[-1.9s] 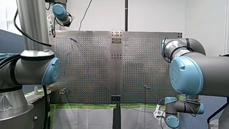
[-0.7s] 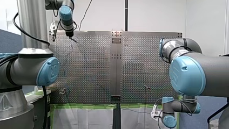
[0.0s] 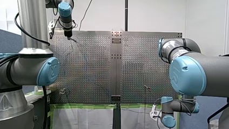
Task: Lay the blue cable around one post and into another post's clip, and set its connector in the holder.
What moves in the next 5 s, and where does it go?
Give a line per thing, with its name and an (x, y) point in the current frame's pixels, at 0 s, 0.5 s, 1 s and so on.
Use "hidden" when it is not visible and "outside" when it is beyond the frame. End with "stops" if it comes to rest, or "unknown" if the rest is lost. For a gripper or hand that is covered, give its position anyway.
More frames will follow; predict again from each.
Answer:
robot's left gripper: (69, 37) (69, 37) (69, 37) (71, 36) (76, 38) (86, 50) (91, 64) (91, 77) (96, 86) (108, 86) (113, 87)
robot's right gripper: (162, 117) (162, 117) (162, 117) (161, 117) (161, 117) (160, 116) (159, 117) (159, 113) (160, 110) (160, 106) (158, 96)

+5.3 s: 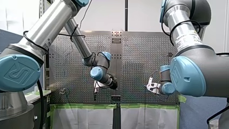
robot's left gripper: (116, 87) (121, 86) (124, 86) (124, 88) (120, 101) (118, 112) (118, 112) (120, 100) (121, 98) (122, 102) (121, 101)
robot's right gripper: (157, 91) (157, 82) (159, 79) stops

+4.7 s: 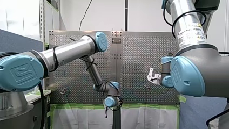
robot's left gripper: (121, 101) (120, 103) (121, 98) (122, 96) (121, 99) (120, 98) (120, 98) (120, 99) stops

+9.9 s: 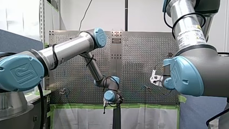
robot's left gripper: (122, 101) (122, 101) (123, 100) (123, 98) (124, 97) (124, 97) (123, 99) stops

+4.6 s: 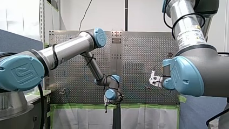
thin blue cable: (96, 80) (96, 80) (96, 80) (96, 80) (97, 80) (99, 80) (101, 79) stops
robot's left gripper: (122, 98) (122, 98) (122, 99) (122, 99) (125, 100) (132, 99) (136, 97) (136, 97) (134, 97) stops
robot's right gripper: (161, 82) (160, 82) (159, 82) (159, 82) (162, 83) (165, 84) (169, 85) (175, 86) (177, 84) stops

